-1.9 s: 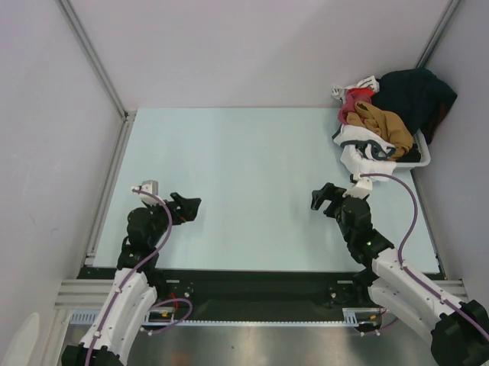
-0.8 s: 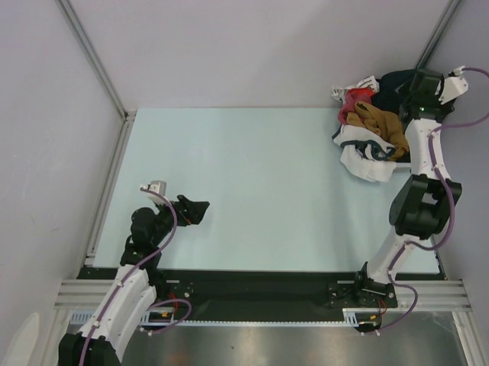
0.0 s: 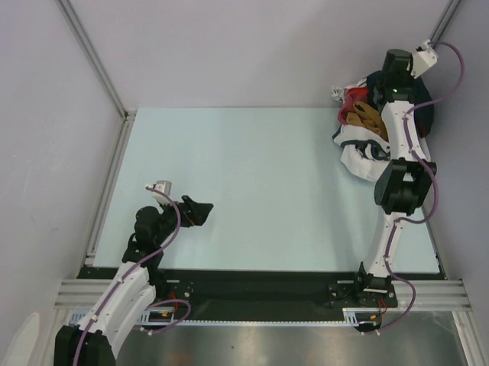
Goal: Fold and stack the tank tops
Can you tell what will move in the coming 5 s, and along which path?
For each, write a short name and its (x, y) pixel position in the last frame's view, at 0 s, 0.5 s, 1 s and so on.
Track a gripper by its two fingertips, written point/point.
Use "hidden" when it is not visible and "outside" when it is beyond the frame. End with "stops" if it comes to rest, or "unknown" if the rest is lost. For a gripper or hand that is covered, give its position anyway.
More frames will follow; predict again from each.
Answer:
navy tank top with red trim: (403, 99) (328, 136) (282, 166) (280, 177) (280, 177) (280, 177) (280, 177) (270, 178) (257, 180) (248, 178) (231, 160)
robot's left gripper: (193, 204)/(211, 204) (192, 203)/(211, 203) (187, 202)/(206, 201) (188, 204)/(208, 203) (202, 198)/(220, 193) (214, 185)/(229, 180) (224, 176)/(225, 176) (189, 181)/(189, 181) (192, 182)/(192, 182) (190, 178)/(190, 178) (178, 123)/(178, 123)
robot's right gripper: (394, 78)/(394, 78) (340, 43)/(340, 43) (276, 151)/(296, 152) (287, 202)/(305, 200) (307, 225)/(324, 227) (312, 229)/(327, 234) (314, 229)/(329, 235) (300, 240)/(315, 244) (279, 247)/(292, 250) (287, 238)/(287, 238) (299, 138)/(299, 138)

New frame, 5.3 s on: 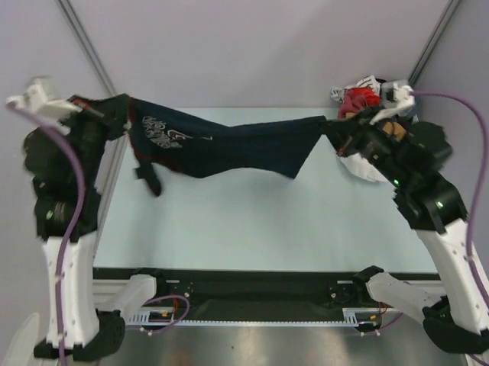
navy tank top with red trim: (218, 146) (213, 185) (245, 202) (253, 183) (256, 178) (255, 181) stops
robot's left gripper: (126, 94)/(126, 94) (115, 116)/(115, 116) (185, 133)/(185, 133) (203, 109)/(203, 109) (208, 134)/(208, 134) (209, 147)/(209, 147) (208, 158)/(208, 158) (209, 163)/(209, 163) (202, 175)/(214, 169) (195, 171)/(211, 164) (198, 208)/(217, 202)
robot's right gripper: (322, 121)/(322, 121) (346, 119)/(346, 119) (317, 127)/(317, 127) (312, 106)/(312, 106) (315, 121)/(315, 121) (317, 131)/(317, 131) (318, 143)/(318, 143) (322, 150)/(322, 150) (319, 152)/(327, 157) (318, 155)/(327, 159) (331, 191)/(347, 200)

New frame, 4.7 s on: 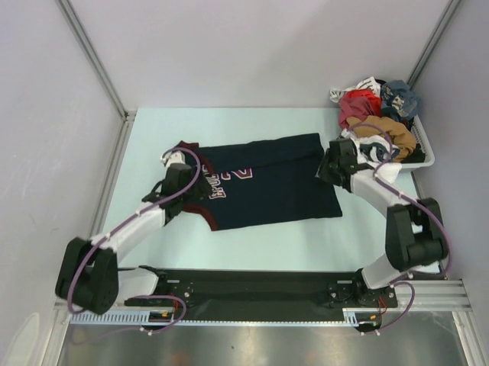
robot's left gripper: (191, 195)/(211, 187) (196, 230)/(216, 224) (201, 235)/(220, 228) (210, 230)/(219, 226) (212, 237)/(212, 237) (209, 221)/(209, 221) (206, 194)/(206, 194) (210, 182)/(210, 182) (189, 188)/(211, 178) (179, 210)/(202, 200) (181, 213)/(204, 204)
robot's right gripper: (320, 173)/(329, 177) (336, 205)/(348, 213) (336, 211)/(338, 213) (337, 214)/(337, 214) (341, 226)/(341, 226) (340, 219)/(340, 219) (332, 182)/(332, 182) (330, 169)/(330, 169) (325, 169)/(339, 178) (328, 191)/(343, 200) (328, 184)/(328, 184)

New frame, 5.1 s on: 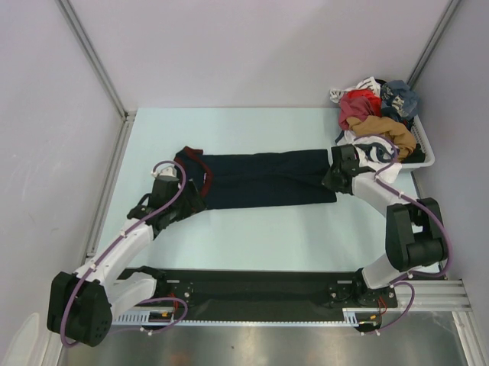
navy tank top with red trim: (247, 180) (247, 180) (247, 180) (247, 180) (247, 180) (254, 182) (261, 188) (258, 191) (258, 191) (258, 197) (258, 203)
robot's left gripper: (182, 213)/(205, 204) (184, 214)/(206, 204) (179, 218)/(202, 208) (175, 227)/(195, 212) (163, 221)/(178, 204) (178, 159)/(178, 159) (233, 131)/(247, 118) (173, 138)/(188, 122) (187, 180)/(204, 165) (189, 175)/(207, 162) (210, 211)/(233, 206)
robot's right gripper: (327, 184)/(327, 184) (323, 188)/(323, 188) (323, 150)/(330, 155) (325, 189)/(341, 198) (329, 197)/(332, 198) (311, 225)/(311, 225) (256, 251)/(279, 251) (285, 210)/(308, 215) (306, 206)/(322, 211) (306, 243)/(308, 243) (304, 262)/(317, 265)

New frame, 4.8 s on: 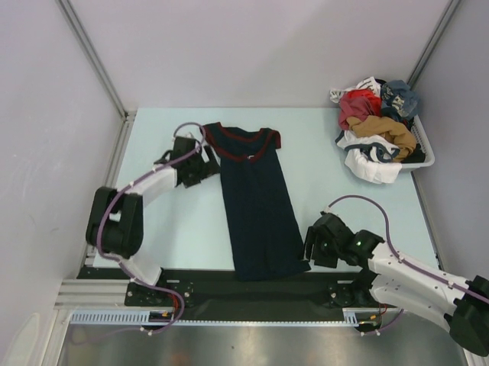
navy tank top with red trim: (258, 203) (258, 203) (258, 203) (257, 196) (255, 189) (254, 182) (252, 176) (251, 172) stops
robot's left gripper: (201, 181)/(221, 171) (218, 248)/(241, 247) (230, 278)/(247, 278) (244, 275)/(244, 275) (239, 264)/(239, 264) (236, 223)/(236, 223) (228, 201)/(228, 201) (225, 191)/(225, 191) (222, 179)/(222, 179) (205, 180)/(228, 174) (222, 211)/(240, 209)
robot's right gripper: (299, 258)/(314, 262) (306, 264)/(315, 266) (305, 263)/(311, 264) (308, 263)/(308, 264) (302, 247)/(302, 247) (291, 207)/(291, 207) (283, 179)/(283, 179) (287, 171)/(287, 171) (281, 159)/(281, 159) (274, 161)/(291, 164) (283, 193)/(294, 195)

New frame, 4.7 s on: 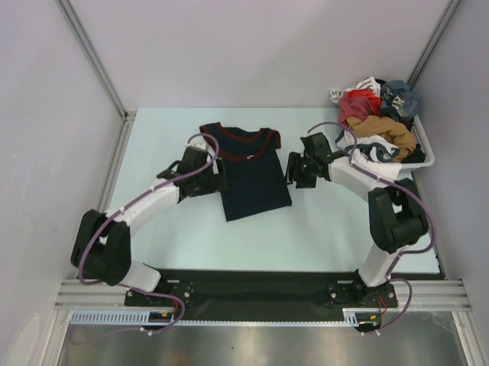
navy tank top with red trim: (250, 171) (252, 172) (253, 174) (258, 180) (260, 196) stops
robot's left gripper: (208, 191)/(230, 186) (225, 212)/(240, 210) (224, 225)/(239, 223) (231, 223)/(231, 223) (221, 248)/(223, 248) (225, 232)/(241, 233) (268, 231)/(283, 234) (274, 236)/(288, 237) (273, 236)/(287, 238) (273, 237)/(287, 238) (267, 240)/(282, 242)
robot's right gripper: (283, 184)/(295, 186) (286, 200)/(289, 200) (288, 214)/(288, 214) (289, 220)/(289, 220) (291, 242)/(303, 243) (291, 186)/(308, 192) (284, 162)/(298, 177) (283, 162)/(296, 177) (276, 157)/(288, 172) (270, 119)/(276, 130) (288, 109)/(299, 122)

